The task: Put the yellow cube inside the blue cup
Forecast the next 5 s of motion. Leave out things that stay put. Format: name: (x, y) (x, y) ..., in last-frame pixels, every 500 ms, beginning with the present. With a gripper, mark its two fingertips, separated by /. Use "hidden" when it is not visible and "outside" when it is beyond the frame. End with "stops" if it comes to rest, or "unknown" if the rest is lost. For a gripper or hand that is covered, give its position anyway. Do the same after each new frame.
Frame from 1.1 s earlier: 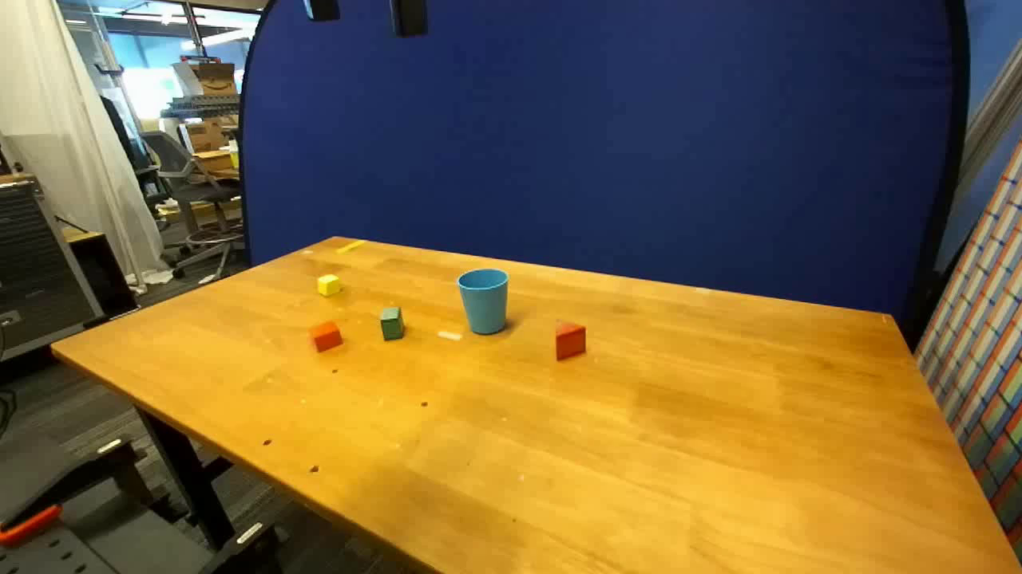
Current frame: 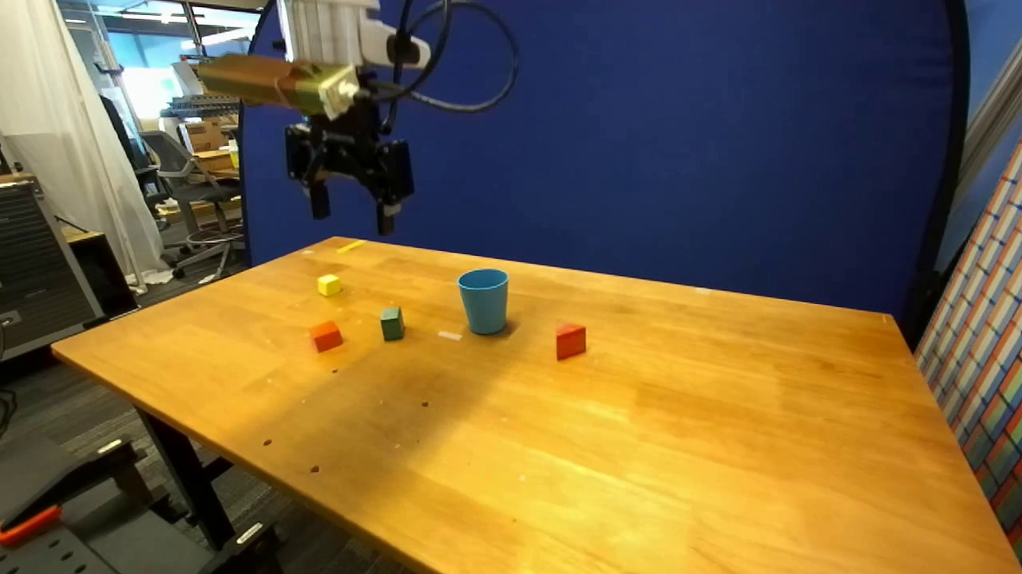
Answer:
gripper: (387, 232)/(327, 218) (348, 293)/(294, 281) (348, 314)/(298, 307) (358, 306)/(310, 304) (346, 289)/(300, 290) (346, 282)/(300, 284) (348, 285)/(322, 287) (355, 287)/(353, 287) (374, 287)/(370, 287) (397, 272)/(371, 274) (400, 281)/(351, 280)

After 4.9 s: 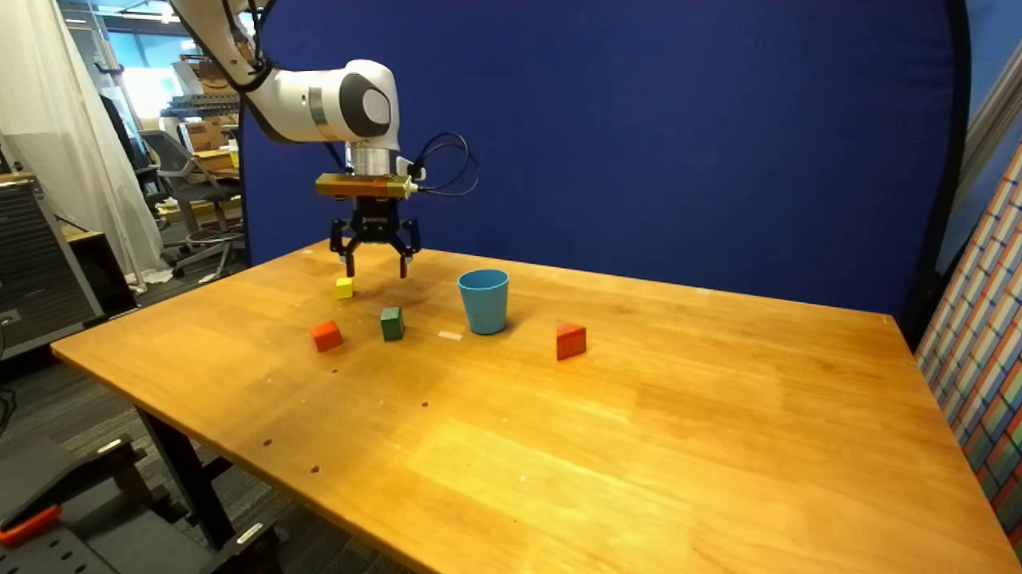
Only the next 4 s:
yellow cube: (345, 289) (345, 289) (345, 289) (343, 289) (355, 284) (406, 261) (472, 211) (482, 234) (475, 249)
gripper: (404, 278)/(355, 278) (365, 292)/(314, 286) (353, 285)/(304, 283) (358, 292)/(310, 295) (362, 293)/(339, 297) (421, 265)/(405, 269) (491, 212)/(473, 216) (500, 244)/(481, 246) (492, 262)/(473, 263)

